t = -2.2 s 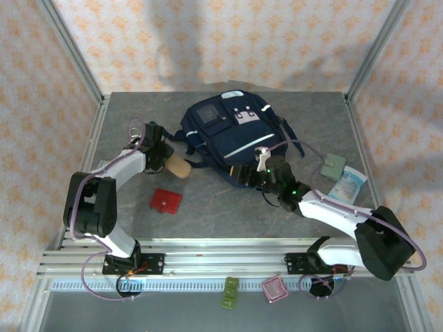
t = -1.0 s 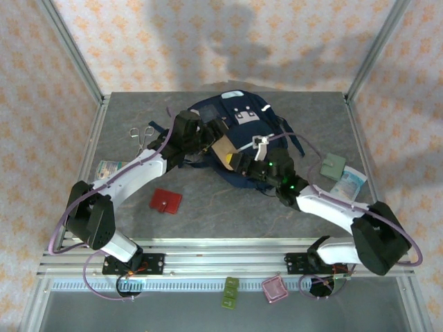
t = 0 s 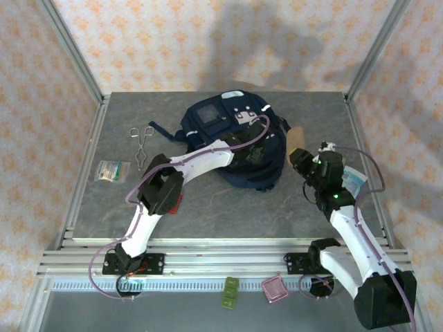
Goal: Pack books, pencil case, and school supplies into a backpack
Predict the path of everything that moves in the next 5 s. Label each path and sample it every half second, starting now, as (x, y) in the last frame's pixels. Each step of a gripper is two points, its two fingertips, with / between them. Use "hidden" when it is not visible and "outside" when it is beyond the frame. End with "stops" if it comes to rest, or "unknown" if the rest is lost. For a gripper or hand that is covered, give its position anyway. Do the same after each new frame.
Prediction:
tan oblong case: (296, 146) (294, 147) (293, 149) (293, 150) (287, 151) (253, 143) (252, 141) (251, 139) (250, 138) hidden hidden
left gripper: (267, 138)/(260, 158) (269, 146)/(262, 163) (271, 155)/(265, 167) (271, 153)/(267, 159) (253, 128)/(250, 132) (251, 125)/(248, 129) (252, 126)/(249, 130) (253, 127)/(249, 131) (253, 128)/(250, 132) (257, 127)/(254, 131) (269, 125)/(264, 132)
right gripper: (292, 151)/(295, 162) (291, 152)/(294, 163) (291, 153)/(293, 165) (290, 155)/(293, 166) (286, 156)/(289, 166) (258, 147)/(263, 158) (257, 145)/(262, 157) (255, 144)/(261, 155) (254, 138)/(259, 149) (262, 140)/(265, 150) (275, 157)/(279, 166)

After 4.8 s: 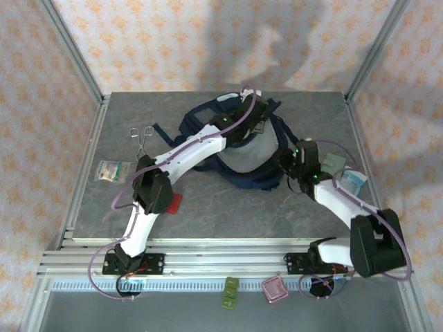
navy blue backpack: (235, 138) (242, 132) (243, 132) (243, 132) (244, 130) (243, 135) (243, 139) (244, 140) stops
left gripper: (263, 126)/(260, 130) (277, 123)/(271, 135) (221, 129)/(213, 144) (228, 138)/(217, 151) (225, 138)/(220, 146) (222, 140)/(219, 146) (221, 142)/(218, 147) (222, 141)/(219, 147) (223, 141)/(220, 147) (223, 142)/(219, 148) (219, 142)/(215, 148)
right gripper: (275, 154)/(278, 163) (274, 160)/(280, 171) (266, 161)/(272, 172) (266, 160)/(272, 172) (264, 161)/(271, 173) (254, 157)/(257, 167) (247, 155)/(248, 164) (243, 158)/(246, 168) (240, 161)/(245, 170) (242, 161)/(249, 171) (239, 161)/(244, 171)

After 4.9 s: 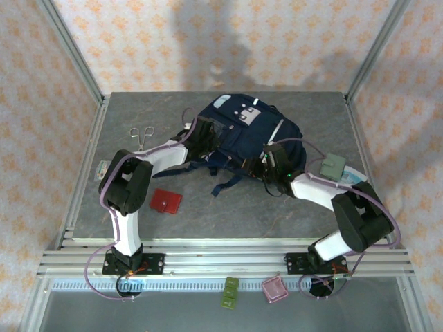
right gripper: (243, 163)/(249, 172) (228, 158)/(229, 166) (223, 157)/(225, 165) (224, 160)/(226, 167) (231, 162)/(233, 169) (239, 165)/(240, 172) (245, 167)/(246, 174) (245, 168)/(247, 174) (241, 170)/(244, 178) (238, 171)/(243, 180) (237, 171)/(242, 181)

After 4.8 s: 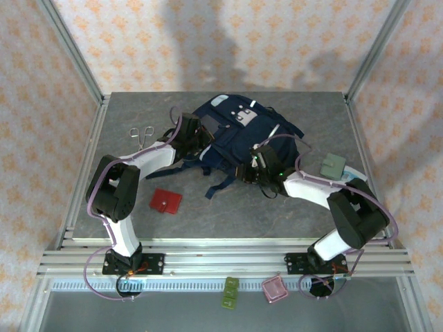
left gripper: (213, 138)/(209, 143) (226, 146)/(217, 157) (234, 151)/(221, 164) (233, 149)/(225, 158) (234, 146)/(229, 152) (235, 145)/(231, 151) stops
right gripper: (237, 169)/(242, 179) (238, 173)/(242, 183) (240, 174)/(245, 185) (244, 175)/(249, 186) (245, 173)/(249, 184) (243, 164)/(248, 176) (242, 165)/(247, 176) (243, 164)/(247, 176) stops

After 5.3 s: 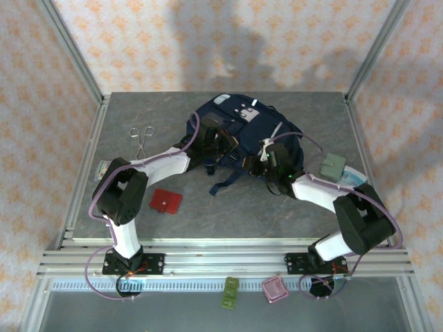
left gripper: (237, 142)/(233, 148) (237, 142)/(233, 148) (238, 142)/(234, 148) (233, 141)/(229, 146) (228, 139)/(224, 145) (227, 136)/(222, 145) (235, 147)/(227, 159) (232, 152)/(226, 162) (227, 152)/(223, 158) (224, 149)/(219, 156) (220, 146)/(215, 155)
right gripper: (244, 160)/(249, 172) (245, 160)/(249, 171) (246, 160)/(248, 170) (255, 165)/(257, 173) (264, 170)/(266, 175) (247, 171)/(248, 179) (237, 169)/(239, 177) (238, 168)/(240, 176) (254, 168)/(257, 174) (248, 168)/(251, 174) (236, 168)/(238, 174)

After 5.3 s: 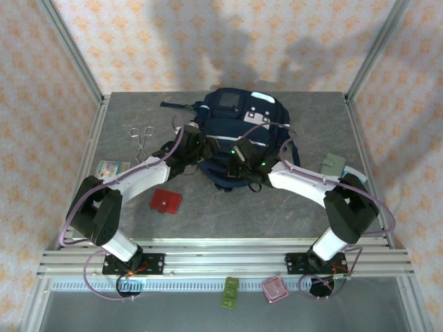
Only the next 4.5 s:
left gripper: (218, 144)/(212, 155) (225, 147)/(216, 160) (229, 150)/(219, 163) (230, 152)/(221, 163) (230, 155)/(223, 165) (231, 159)/(225, 168) (222, 157)/(217, 164) (217, 154)/(212, 161) (219, 147)/(213, 154) (221, 145)/(215, 152)
right gripper: (228, 169)/(230, 175) (228, 169)/(230, 175) (229, 169)/(231, 176) (231, 171)/(233, 178) (232, 172)/(234, 179) (232, 173)/(234, 180) (244, 171)/(246, 177) (242, 162)/(245, 172) (235, 172)/(237, 181) (233, 165)/(236, 175)

